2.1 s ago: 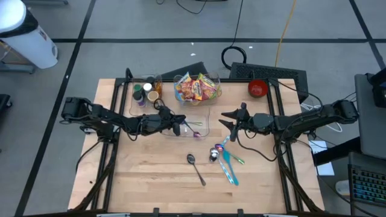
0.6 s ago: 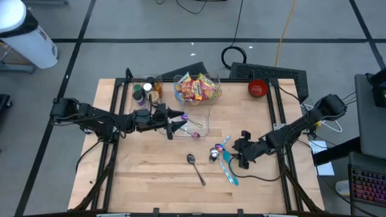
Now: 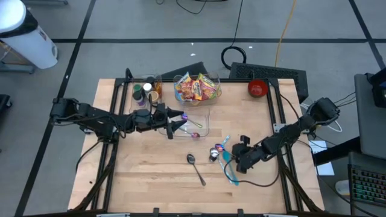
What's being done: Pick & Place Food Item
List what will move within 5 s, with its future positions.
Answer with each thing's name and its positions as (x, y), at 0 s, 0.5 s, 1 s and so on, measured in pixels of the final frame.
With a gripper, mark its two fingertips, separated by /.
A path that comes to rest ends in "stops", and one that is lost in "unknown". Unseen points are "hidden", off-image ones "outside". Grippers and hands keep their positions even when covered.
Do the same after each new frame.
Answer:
rainbow metal spoon: (229, 154) (229, 155) (227, 143) (225, 131) (215, 127) (211, 128) (211, 128) (206, 126) (198, 123) (184, 122) (184, 125)
robot's left gripper: (185, 113)/(187, 121) (185, 113)/(187, 121) (185, 113)/(187, 121) (185, 112)/(187, 121) (189, 117)/(191, 128) (208, 121)/(210, 133) (212, 123)/(213, 131) (212, 126)/(212, 127) (202, 121)/(202, 121) (187, 117)/(187, 118) (181, 121)/(181, 122)
robot's right gripper: (233, 156)/(234, 151) (236, 152)/(236, 151) (234, 146)/(234, 146) (226, 132)/(227, 132) (214, 127)/(214, 126) (210, 128)/(210, 128) (210, 128)/(210, 127) (210, 128)/(210, 127) (215, 127)/(218, 121) stops

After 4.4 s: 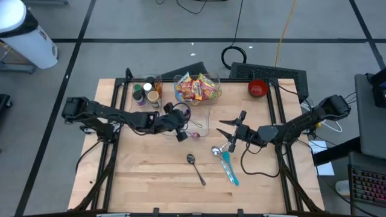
rainbow metal spoon: (184, 121) (184, 125) (185, 128) (185, 132) stops
round silver spoon: (221, 146) (221, 146) (221, 146) (221, 146) (222, 147) (223, 147) (223, 148) (224, 144) (227, 141) (239, 139) (245, 137)
long silver spoon: (223, 164) (223, 164) (223, 164) (223, 164) (223, 164) (223, 164) (223, 164) (220, 156) (219, 148) (228, 149) (229, 150)
robot's left gripper: (189, 118)/(189, 118) (181, 120)/(181, 120) (181, 122)/(182, 123) (182, 117)/(185, 124) (186, 119)/(188, 127) (182, 117)/(183, 125) stops
robot's right gripper: (217, 128)/(219, 121) (216, 128)/(219, 121) (216, 128)/(219, 121) (216, 128)/(219, 121) (224, 131)/(226, 125) (227, 145)/(226, 139) (228, 143)/(228, 137) (231, 139)/(231, 138) (231, 139)/(231, 139) (244, 140)/(244, 140) (250, 143)/(250, 143)

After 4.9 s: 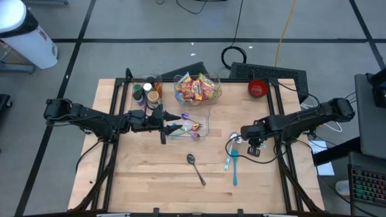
round silver spoon: (247, 138) (234, 132) (222, 126) (209, 119) (210, 118) (210, 116) (210, 116) (207, 115) (195, 113) (193, 118) (192, 123)
long silver spoon: (230, 150) (225, 151) (220, 151) (215, 152) stops
robot's left gripper: (182, 118)/(183, 126) (182, 118)/(183, 126) (183, 118)/(183, 125) (199, 118)/(200, 126) (210, 116)/(212, 125) (208, 109)/(211, 118) (209, 110)/(210, 115) (208, 110)/(208, 110) (190, 109)/(190, 109) (188, 117)/(188, 117) (190, 118)/(191, 119)
robot's right gripper: (250, 143)/(250, 142) (244, 146)/(244, 146) (216, 142)/(216, 142) (212, 122)/(212, 122) (214, 119)/(214, 118) (215, 118)/(215, 118) (213, 120)/(213, 120) (213, 122)/(215, 120) (221, 120)/(225, 115) stops

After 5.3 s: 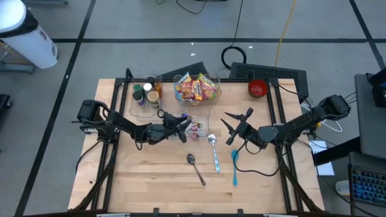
teal plastic spoon: (235, 165) (235, 165) (235, 165) (235, 165) (235, 165) (235, 165) (235, 166) (223, 153) (212, 137) (209, 127) (209, 127)
robot's left gripper: (189, 117)/(192, 121) (187, 114)/(192, 121) (185, 112)/(190, 121) (188, 121)/(190, 132) (188, 121)/(190, 132) (188, 121)/(190, 132) (188, 121)/(190, 132) (188, 121)/(190, 132) (189, 121)/(191, 131) (201, 124)/(203, 135) (208, 123)/(210, 133)
robot's right gripper: (221, 118)/(225, 113) (221, 118)/(225, 113) (218, 127)/(221, 121) (232, 147)/(233, 142) (235, 154)/(237, 151) (235, 153)/(236, 150) (235, 152)/(235, 152) (225, 149)/(225, 149) (218, 124)/(218, 124) (217, 117)/(217, 117) (217, 120)/(217, 120)

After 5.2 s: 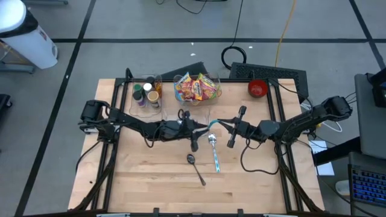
teal plastic spoon: (209, 127) (199, 118) (189, 121) (190, 129) (191, 134) stops
robot's left gripper: (208, 126)/(210, 130) (199, 121)/(200, 122) (189, 124)/(189, 124) (185, 121)/(186, 124) (186, 117)/(189, 126) (187, 116)/(188, 125) (183, 113)/(185, 121) stops
robot's right gripper: (217, 120)/(217, 120) (218, 120)/(220, 116) (218, 121)/(221, 114) (218, 120)/(221, 114) (216, 122)/(219, 115) (217, 128)/(219, 123) (212, 136)/(213, 132) (210, 136)/(211, 132) (211, 136)/(212, 134) (213, 136)/(213, 136) (215, 126)/(215, 126)

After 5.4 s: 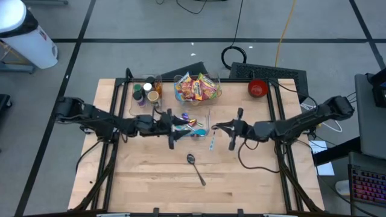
long silver spoon: (213, 137) (215, 133) (216, 133) (209, 129) (195, 122) (188, 122) stops
robot's left gripper: (190, 122)/(191, 130) (212, 134)/(213, 143) (217, 135)/(217, 142) (208, 131)/(208, 132) (190, 125)/(190, 126) (184, 120)/(185, 124) (188, 123)/(190, 131) (189, 154)/(189, 162) (189, 159)/(191, 165) (186, 154)/(190, 159) (187, 155)/(191, 160)
robot's right gripper: (216, 124)/(216, 124) (222, 124)/(222, 124) (222, 125)/(222, 125) (222, 125)/(223, 123) (221, 128)/(224, 120) stops

